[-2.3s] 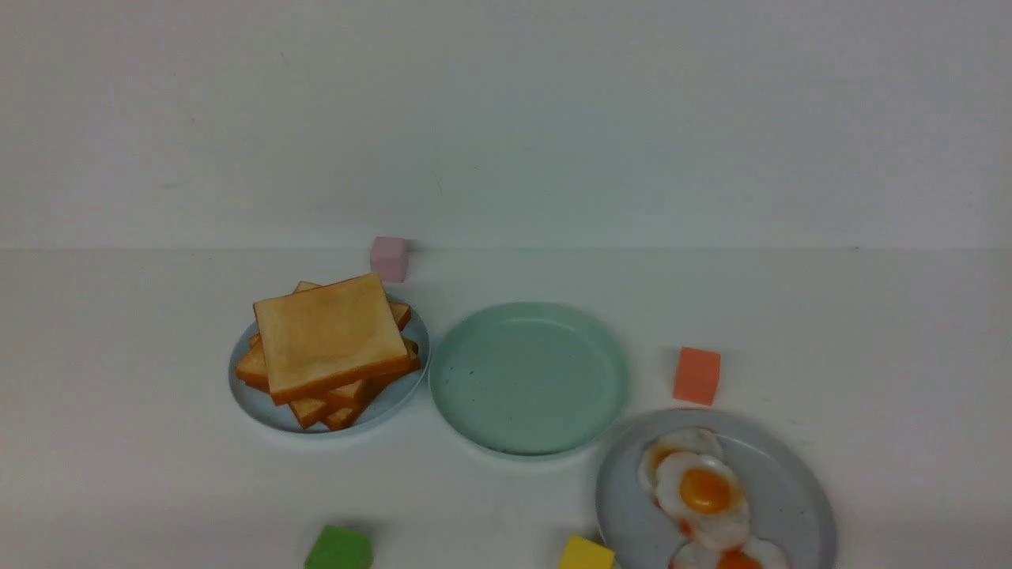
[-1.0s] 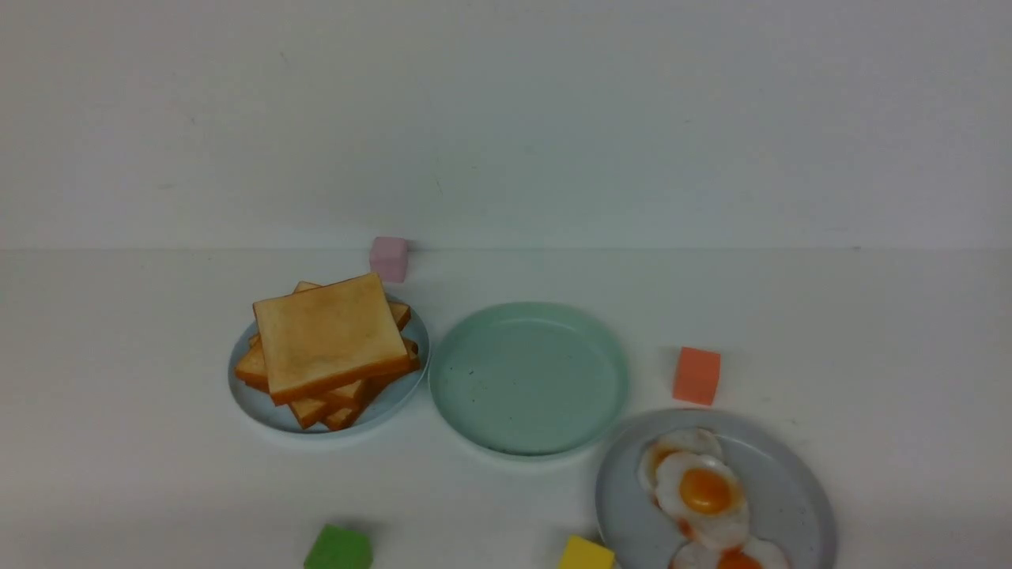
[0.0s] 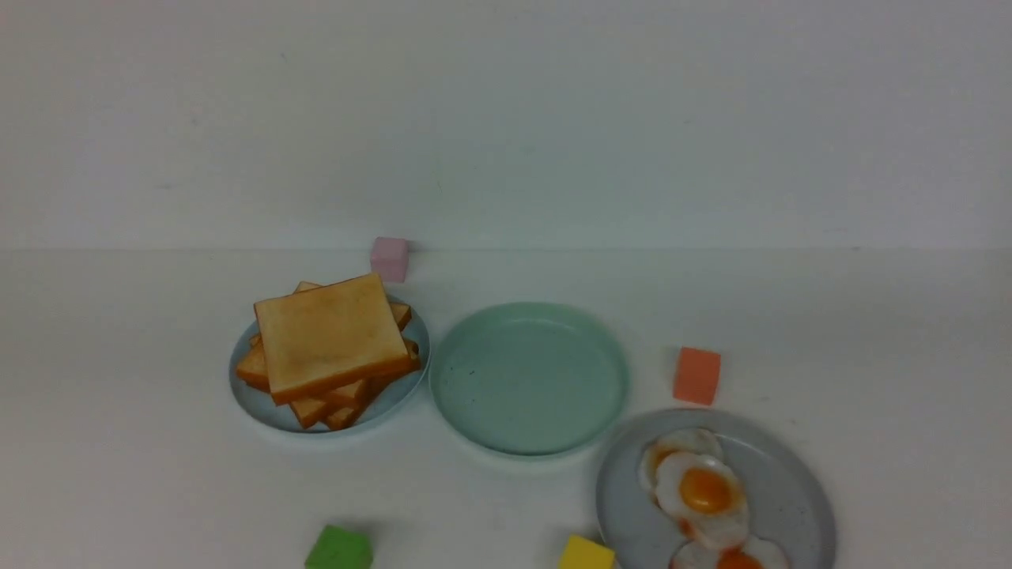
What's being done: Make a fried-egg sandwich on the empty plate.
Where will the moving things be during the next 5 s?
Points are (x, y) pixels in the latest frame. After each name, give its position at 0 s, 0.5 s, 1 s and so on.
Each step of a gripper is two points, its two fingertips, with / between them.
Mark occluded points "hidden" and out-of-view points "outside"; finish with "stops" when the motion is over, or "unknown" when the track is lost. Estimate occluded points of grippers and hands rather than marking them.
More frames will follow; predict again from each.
toast slice: (331, 337) (331, 337) (331, 337) (331, 337) (335, 335) (332, 305) (334, 324) (329, 352) (335, 359) (394, 344) (452, 330)
robot's left gripper: outside (80, 371)/(117, 347) (237, 369)/(269, 341) (259, 395)/(296, 360) (290, 391)/(313, 364) (284, 348)/(296, 337) (287, 365)/(297, 356) (273, 408)/(300, 385) (278, 420)/(307, 396) (294, 419)/(301, 413) (327, 344)/(334, 340)
robot's right gripper: outside outside (881, 463)/(915, 458) (883, 475)/(917, 471) (889, 497)/(923, 492) (893, 511)/(927, 506) (896, 519)/(930, 513) (901, 536)/(935, 530) stops

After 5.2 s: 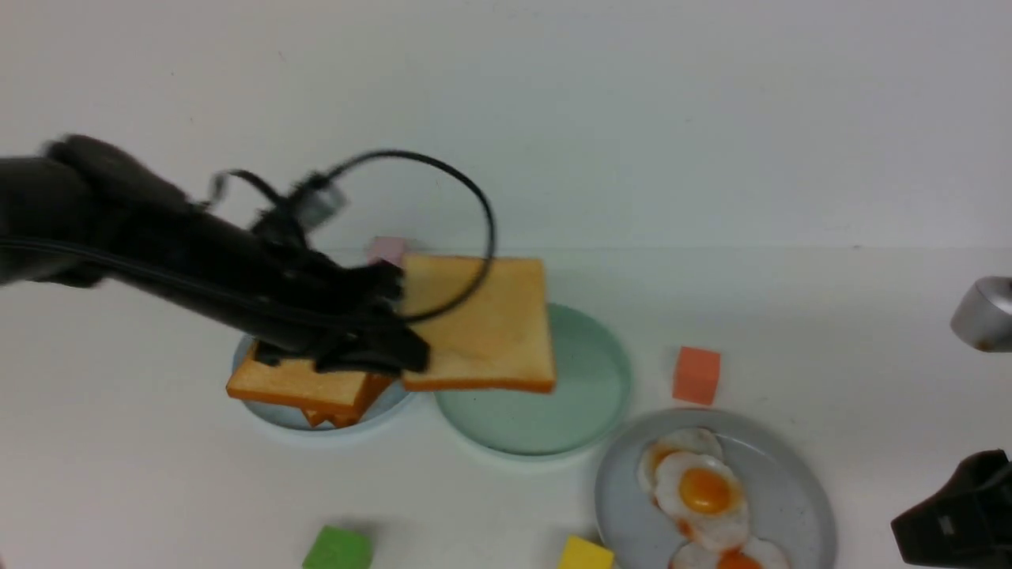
toast slice: (476, 324) (507, 340) (525, 354) (527, 365) (528, 376) stops
fried egg: (702, 498) (702, 498) (702, 498) (702, 498) (702, 498) (701, 498) (698, 499) (696, 499) (689, 470) (630, 388) (541, 356)
robot's left gripper: (415, 364)/(423, 361) (474, 368)/(480, 365) (469, 387)/(483, 380) (461, 360)/(495, 341) (372, 244)/(388, 243) (431, 425)/(431, 425) (461, 432)/(461, 432) (460, 442)/(460, 442) (459, 443)/(459, 443) (395, 429)/(395, 429) (352, 474)/(352, 475)
robot's right gripper: (902, 541)/(936, 535) (903, 545)/(938, 539) (907, 542)/(941, 535) (899, 522)/(933, 516) (799, 495)/(844, 493) (734, 472)/(771, 479) (724, 481)/(760, 487) (723, 501)/(731, 503) (737, 475)/(740, 476) (657, 363)/(661, 362) (564, 343)/(568, 343)

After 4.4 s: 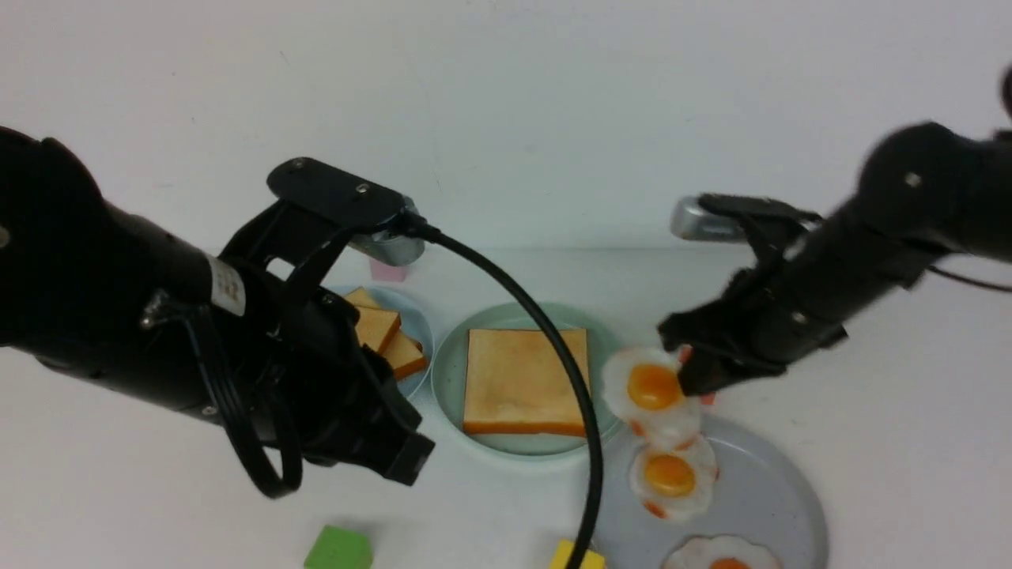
toast slice: (313, 356) (313, 356) (313, 356) (313, 356) (313, 356) (313, 356) (317, 353) (374, 335) (445, 314) (489, 315) (517, 331)
fried egg: (652, 397) (542, 354) (535, 364) (528, 374) stops
robot's left gripper: (403, 429)/(404, 430) (358, 472)/(358, 472) (348, 475)/(349, 476) (270, 431)/(272, 431) (197, 385)/(210, 377) (208, 393)/(253, 361) (238, 394)/(267, 371) (248, 386)/(259, 378) (320, 318)/(325, 306) (455, 364)/(465, 355) (466, 380)/(475, 368)
robot's right gripper: (682, 382)/(686, 382) (574, 340)/(577, 340) (544, 355)/(562, 355) (588, 240)/(610, 234) (640, 327)/(640, 327) (666, 454)/(667, 453) (675, 473)/(676, 472) (674, 476)/(675, 474) (708, 467)/(711, 465) (719, 450)/(723, 448) (722, 446)/(728, 443)

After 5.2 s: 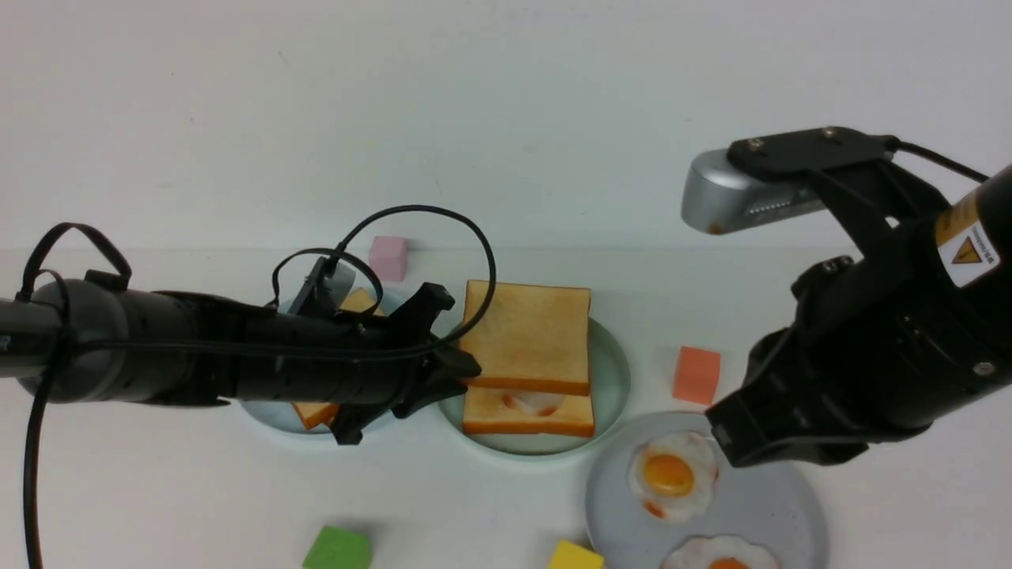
toast slice: (527, 337) (524, 353) stops
robot's left gripper: (466, 379)/(474, 368) (468, 413)/(476, 402) (468, 419)/(482, 399) (462, 408)/(488, 374) (270, 346)/(299, 329) (326, 383)/(326, 383) outside outside outside outside outside
robot's right gripper: (725, 443)/(731, 440) (731, 439)/(738, 435) (731, 441)/(742, 435) (737, 450)/(750, 443) (744, 453)/(759, 445) (869, 355)/(871, 354) outside outside stops

